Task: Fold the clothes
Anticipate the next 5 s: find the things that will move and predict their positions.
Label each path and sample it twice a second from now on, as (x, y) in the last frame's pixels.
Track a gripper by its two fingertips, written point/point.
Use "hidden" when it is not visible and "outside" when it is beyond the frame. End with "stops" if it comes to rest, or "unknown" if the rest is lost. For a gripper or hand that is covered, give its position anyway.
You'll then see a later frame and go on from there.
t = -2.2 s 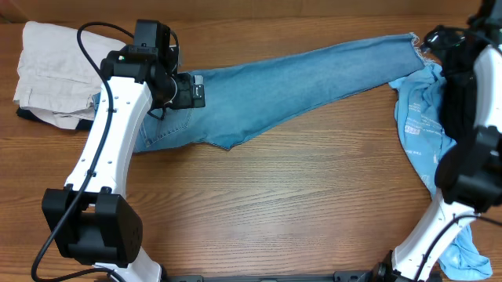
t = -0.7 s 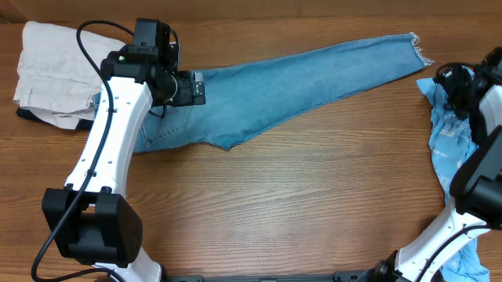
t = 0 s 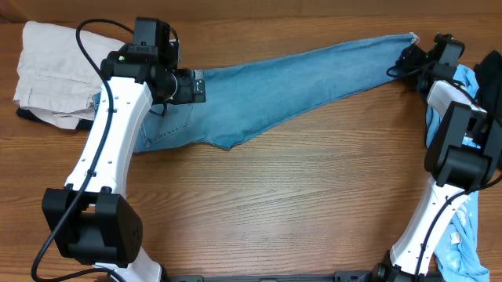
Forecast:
blue denim jeans: (245, 97) (245, 98) (248, 98) (232, 104) (221, 107) (213, 107) stops
robot's left gripper: (163, 95)/(202, 90) (164, 91)/(202, 87) (164, 92)/(202, 87) (162, 87)/(199, 79) (141, 87)/(175, 73) (141, 87)/(175, 73) (141, 87)/(175, 73) (141, 86)/(175, 72) (132, 115)/(168, 100) (75, 143)/(111, 121) (89, 144)/(123, 132)
robot's right gripper: (404, 53)/(420, 66) (407, 62)/(409, 63) (422, 42)/(422, 42) (339, 57)/(339, 57) (265, 80)/(265, 80) (248, 62)/(248, 62) (240, 71)/(241, 71) (208, 112)/(232, 106) (257, 72)/(287, 73) (268, 72)/(300, 73) (269, 74)/(302, 75)

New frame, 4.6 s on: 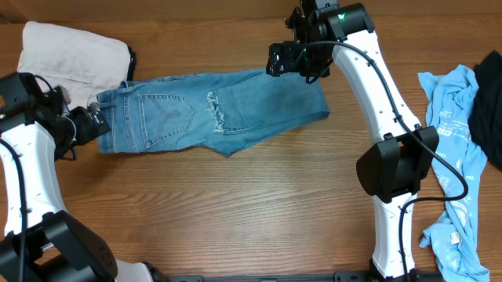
blue denim jeans: (213, 110) (214, 110) (222, 108) (229, 108) (195, 98) (194, 90) (215, 85) (233, 81) (242, 83) (250, 85) (256, 85)
robot's left gripper: (73, 143)/(109, 123) (93, 146)/(126, 134) (120, 135)/(132, 131) (137, 134)/(138, 134) (109, 112)/(110, 111) (116, 95)/(118, 95) (148, 66)/(150, 65) (229, 50)/(230, 50) (254, 66)/(255, 67) (238, 67)/(272, 69) (195, 108)/(229, 104)
robot's right gripper: (268, 72)/(301, 73) (269, 74)/(302, 75) (269, 72)/(301, 73) (295, 57)/(297, 57) (292, 75)/(292, 75) (280, 74)/(280, 74) (269, 85)/(269, 85) (271, 88)/(271, 88) (282, 67)/(296, 74) (319, 26)/(337, 42) (313, 48)/(339, 59)

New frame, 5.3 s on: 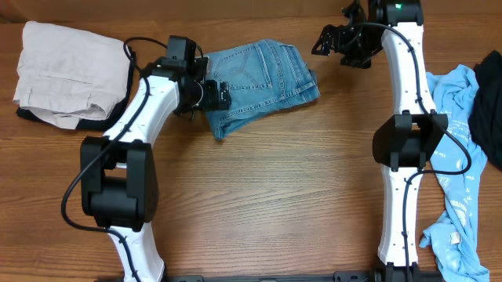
blue denim jeans: (256, 85) (249, 90) (242, 94) (238, 95) (236, 94) (228, 94) (195, 90) (172, 83) (180, 65) (181, 34) (141, 23)
robot's left gripper: (199, 103)/(231, 100) (182, 120)/(214, 117) (153, 115)/(189, 113) (214, 56)/(253, 63) (265, 86)/(296, 100) (267, 90)/(298, 101) (218, 103)/(224, 106) (207, 95)/(209, 95) (202, 60)/(204, 61) (157, 32)/(159, 32) (83, 25)/(86, 25)
robot's right gripper: (313, 53)/(340, 62) (308, 56)/(337, 64) (317, 58)/(346, 68) (363, 42)/(390, 61) (381, 48)/(406, 70) (381, 48)/(406, 71) (380, 48)/(405, 70) (380, 48)/(405, 69) (380, 48)/(406, 69) (374, 48)/(400, 68) (356, 50)/(383, 68)

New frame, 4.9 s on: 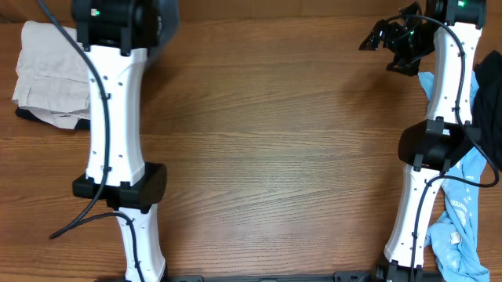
blue denim jeans: (141, 23) hidden hidden (53, 53) (57, 60) (62, 66) stops
robot's left gripper: (111, 28)/(114, 28) outside (9, 21)/(12, 21) (72, 44)/(107, 48) (88, 46)/(130, 49) (120, 27)/(164, 34) (108, 36)/(159, 36) stops
robot's right gripper: (360, 49)/(386, 68) (343, 51)/(371, 68) (341, 51)/(369, 69) (341, 50)/(368, 69) (343, 51)/(368, 68) (365, 42)/(401, 57) (444, 6)/outside (486, 39)/outside (438, 71)/(495, 78) (372, 144)/(411, 145) (365, 157)/(403, 157)

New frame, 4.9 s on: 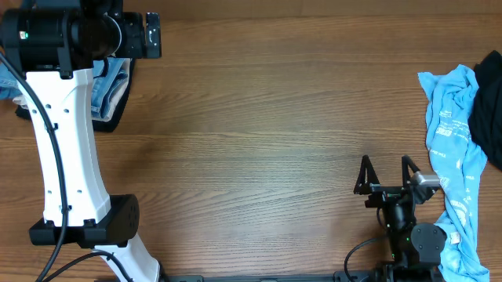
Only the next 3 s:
robot's left gripper: (109, 36)/(159, 35) (109, 36)/(159, 35) (108, 30)/(159, 29) (109, 46)/(163, 45) (134, 140)/(177, 141) (139, 164)/(179, 164) (139, 166)/(179, 165)

